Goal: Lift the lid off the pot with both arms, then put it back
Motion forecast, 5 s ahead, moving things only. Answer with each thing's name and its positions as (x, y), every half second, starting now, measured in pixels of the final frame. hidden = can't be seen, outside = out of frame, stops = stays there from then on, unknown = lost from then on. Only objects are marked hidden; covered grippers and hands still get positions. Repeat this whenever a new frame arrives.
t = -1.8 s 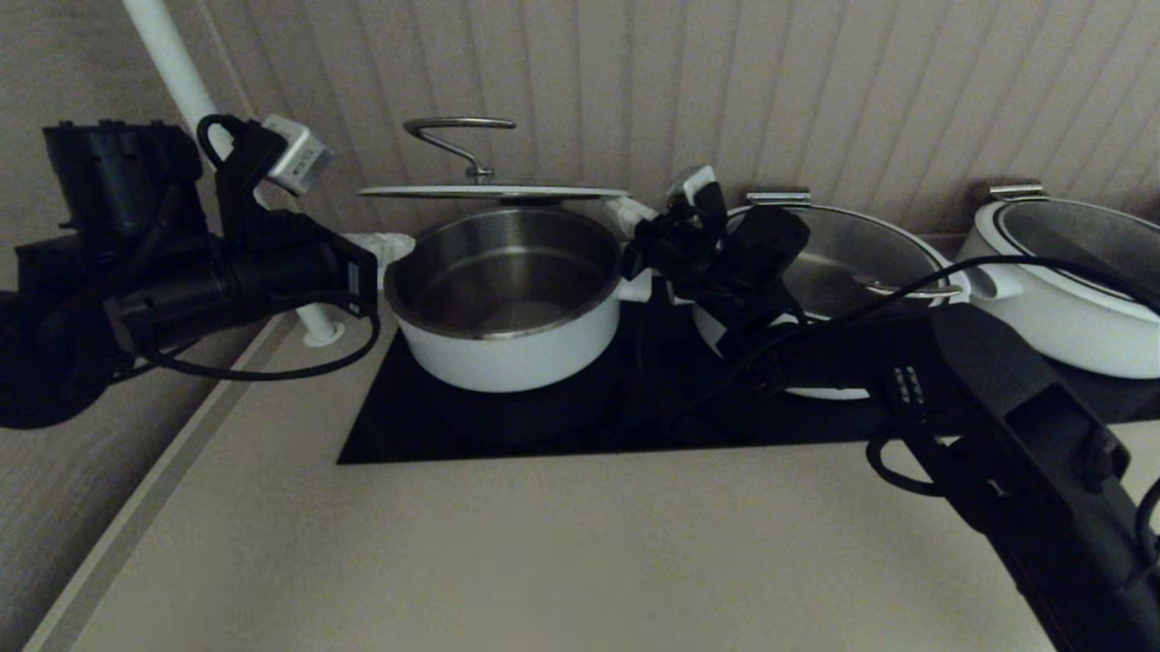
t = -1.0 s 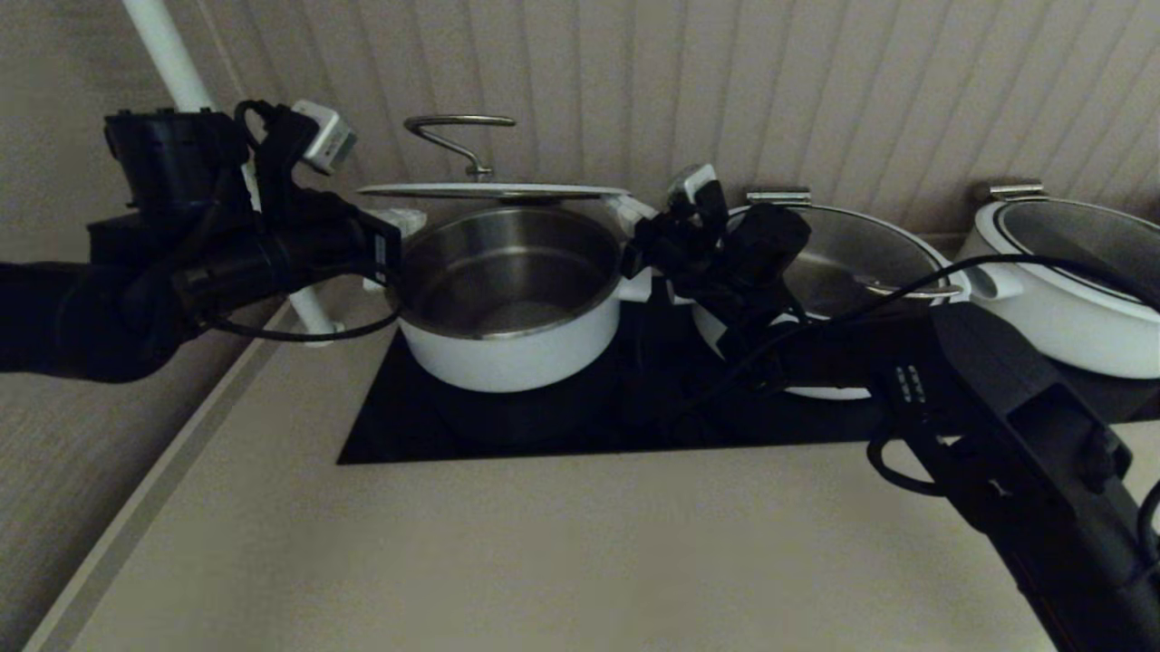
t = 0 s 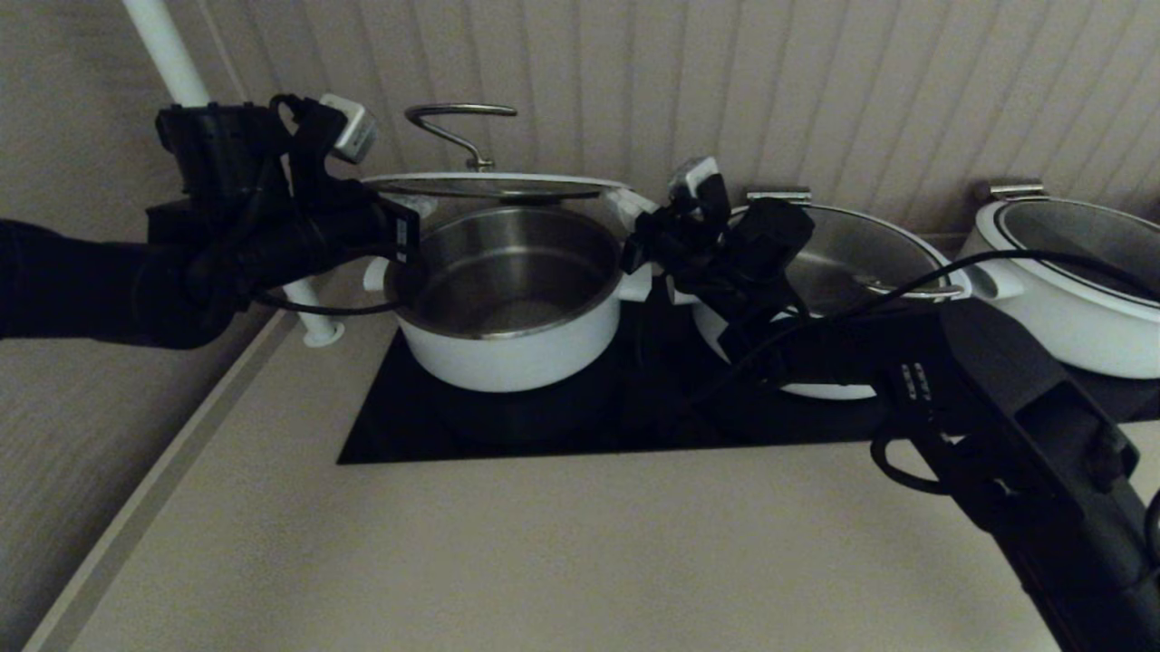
robot's left gripper: (418, 207) (421, 198) (422, 198) (423, 187) (423, 188) (420, 184) (418, 178) (417, 177) (415, 173) stops
robot's right gripper: (625, 189) (619, 187) (619, 196) (623, 208) (630, 230) (658, 255) (726, 264) (829, 290) (885, 326) (954, 403) (999, 475)

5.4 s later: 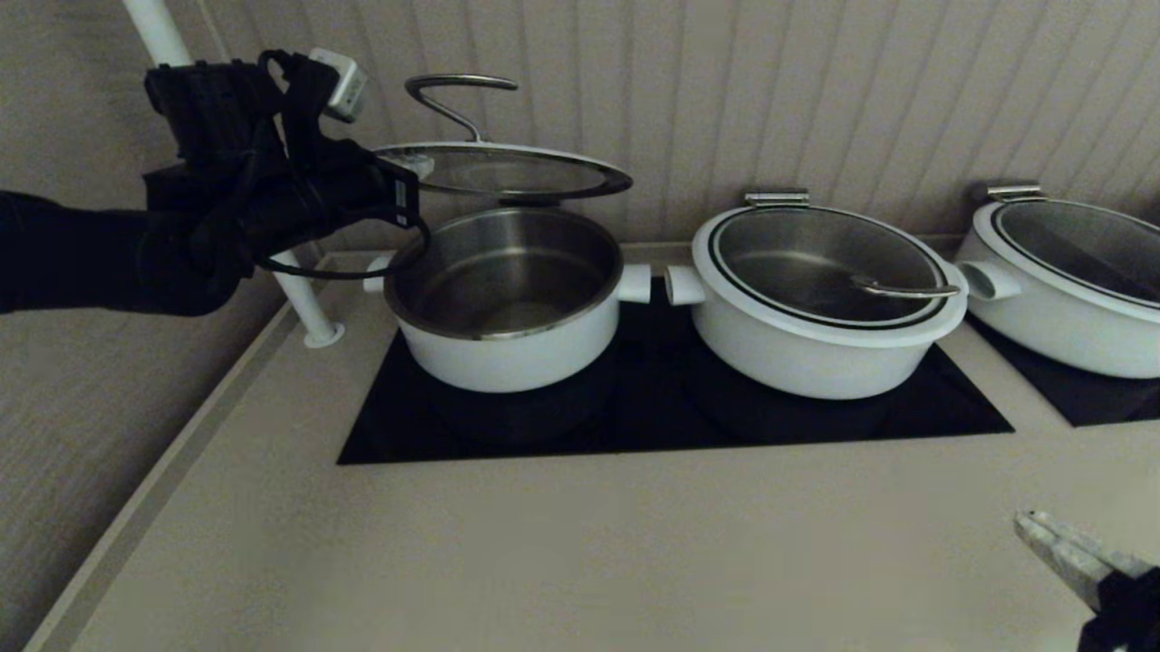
robot's left gripper: (411, 163) (411, 162) (410, 155) (411, 155) (392, 153) (387, 153) (387, 152) (386, 150) (385, 144) (383, 139) (380, 133)
robot's right gripper: (1051, 539) outside outside outside outside outside outside outside outside outside outside

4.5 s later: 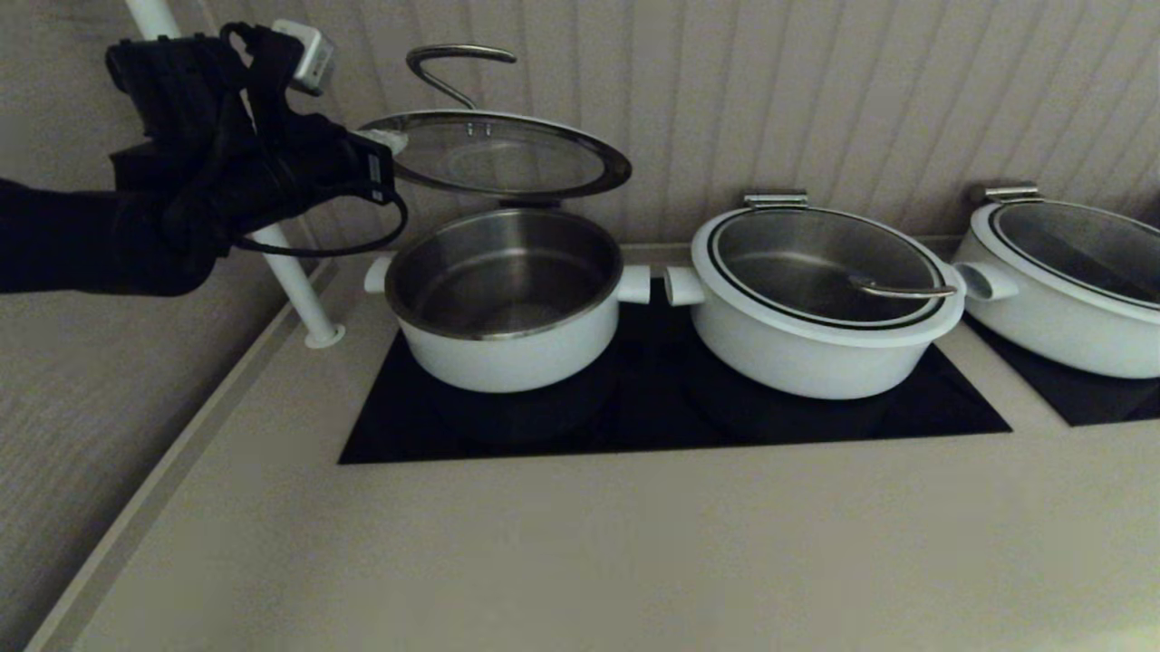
glass pot lid with metal handle: (493, 152) (495, 149) (497, 143) (498, 127) (499, 117) (499, 111) (500, 105) stops
robot's left gripper: (383, 138) (380, 132) (384, 127) (384, 90) (392, 70) (396, 51) (401, 53) (403, 52) (408, 60) (408, 56) (404, 46)

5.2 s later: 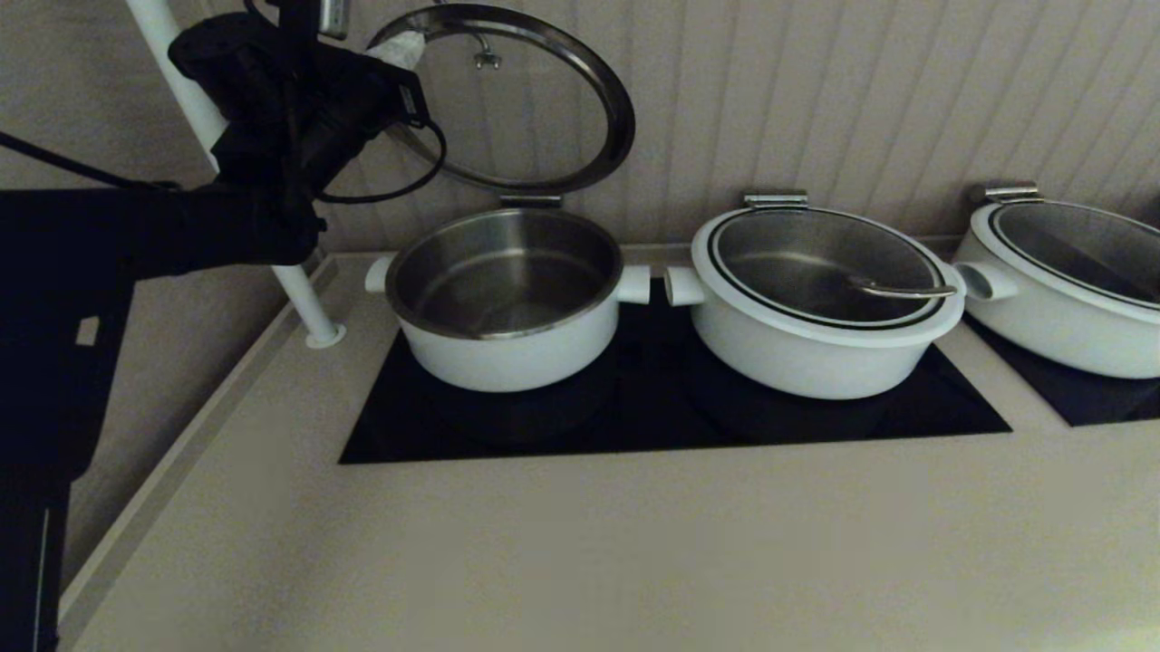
robot's left gripper: (406, 50) (408, 57) (410, 70) (410, 84) (406, 107) (395, 127) (367, 132) (339, 41) outside (354, 0) (362, 3)

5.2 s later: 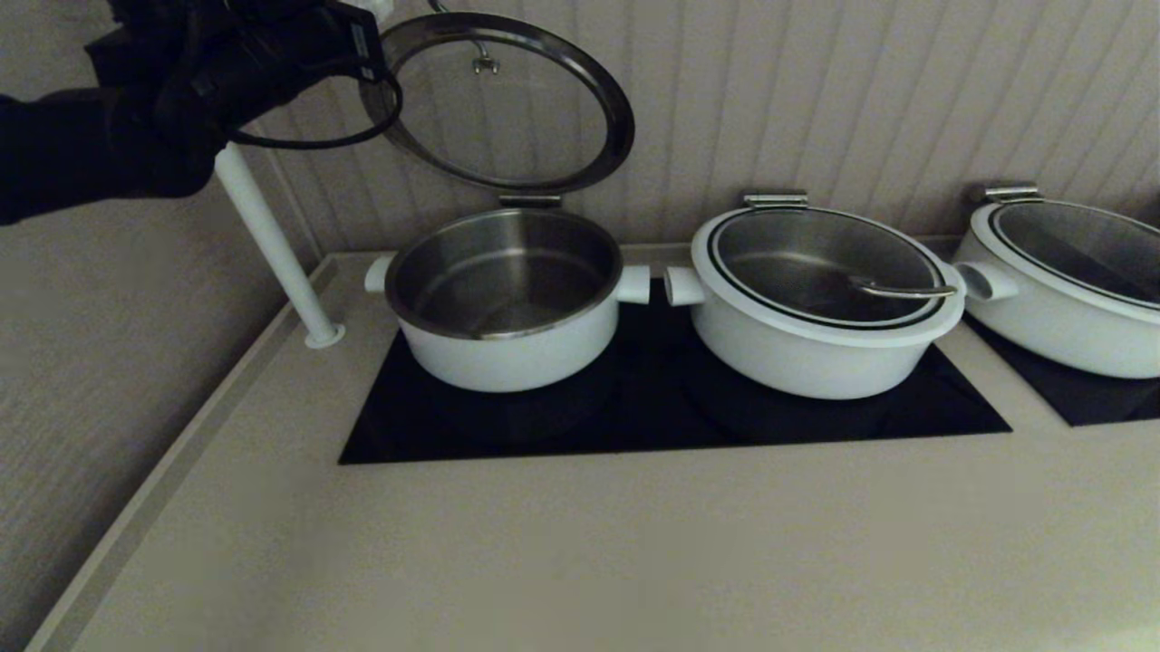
robot's left gripper: (369, 6) (383, 30) (387, 40) (378, 16) (381, 8) (399, 29) (395, 16) outside (372, 9) (388, 39) (392, 48)

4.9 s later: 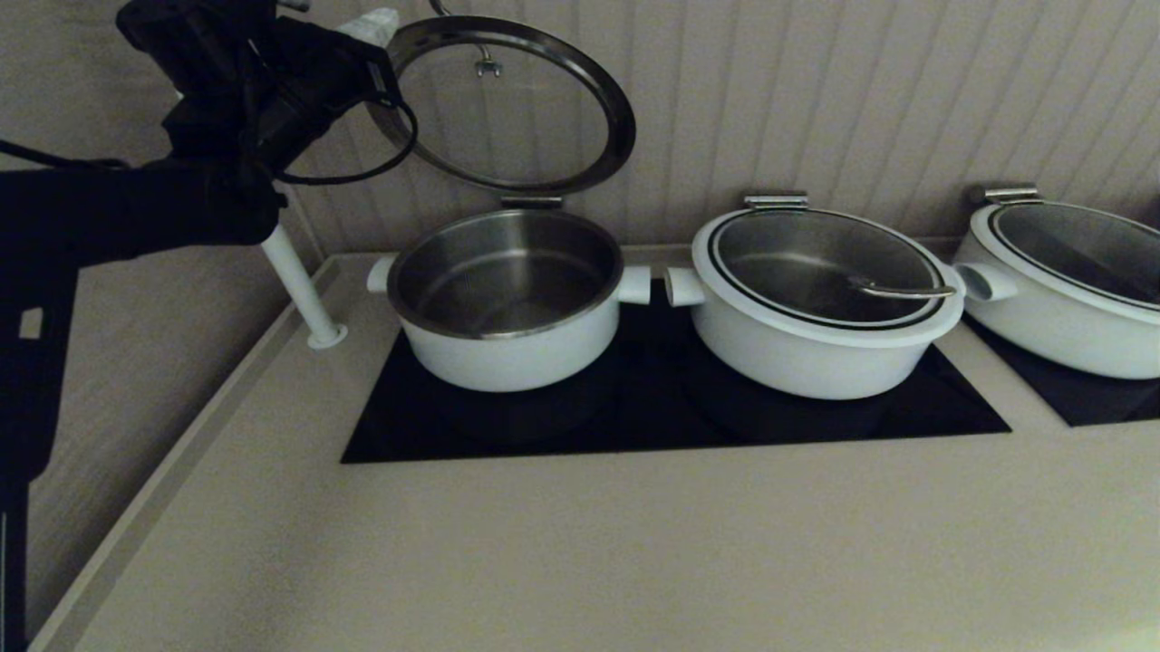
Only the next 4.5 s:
robot's left gripper: (391, 46) (392, 50) (389, 50) (383, 44) (369, 29) (357, 20) (354, 2) (377, 30) (388, 48) (386, 49)

